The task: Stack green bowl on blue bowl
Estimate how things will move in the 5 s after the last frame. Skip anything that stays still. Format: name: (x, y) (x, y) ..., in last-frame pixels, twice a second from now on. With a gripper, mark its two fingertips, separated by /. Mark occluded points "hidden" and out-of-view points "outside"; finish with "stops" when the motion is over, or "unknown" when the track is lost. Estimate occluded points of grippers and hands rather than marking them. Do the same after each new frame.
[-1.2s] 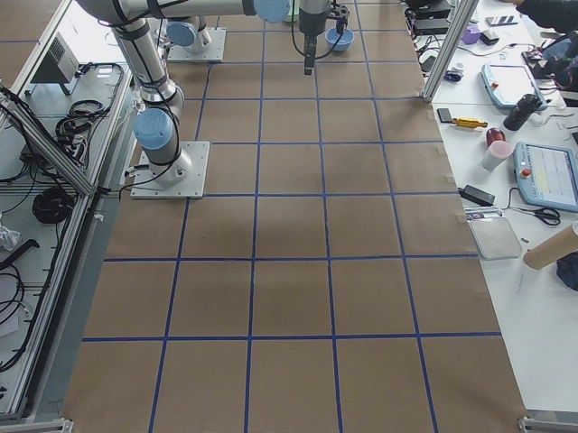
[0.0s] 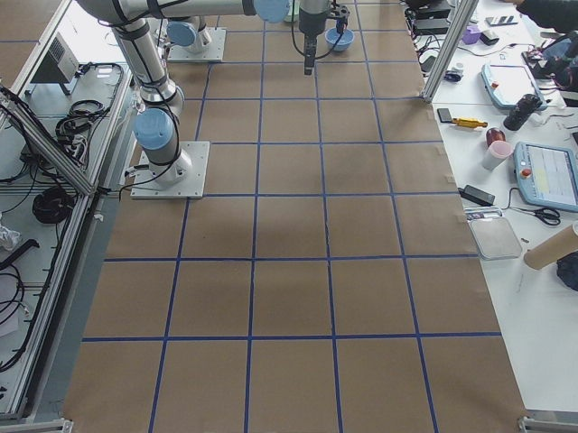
green bowl: (286, 13) (286, 13) (286, 13) (286, 13) (286, 13) (286, 13) (286, 10) (285, 6) hidden hidden (331, 13)
right gripper: outside outside outside outside (285, 10)/(285, 4) (285, 11)/(285, 7) (285, 8)/(285, 5) (288, 5)/(288, 2) (303, 5)/(303, 2) (318, 5)/(318, 2) (331, 10)/(331, 7)

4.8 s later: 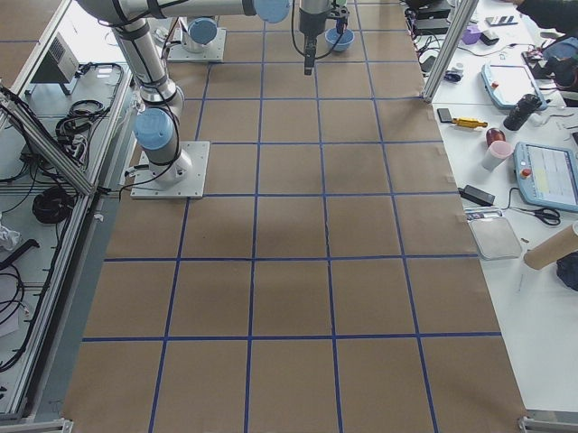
green bowl: (329, 9) (335, 18) (341, 26) (341, 30) (340, 34) stops
right gripper: (329, 6)/(329, 4) (335, 15)/(335, 13) (341, 24)/(341, 21) (341, 28)/(341, 25) (340, 29)/(340, 26) (340, 21)/(340, 17) (340, 12)/(340, 7) outside outside outside outside

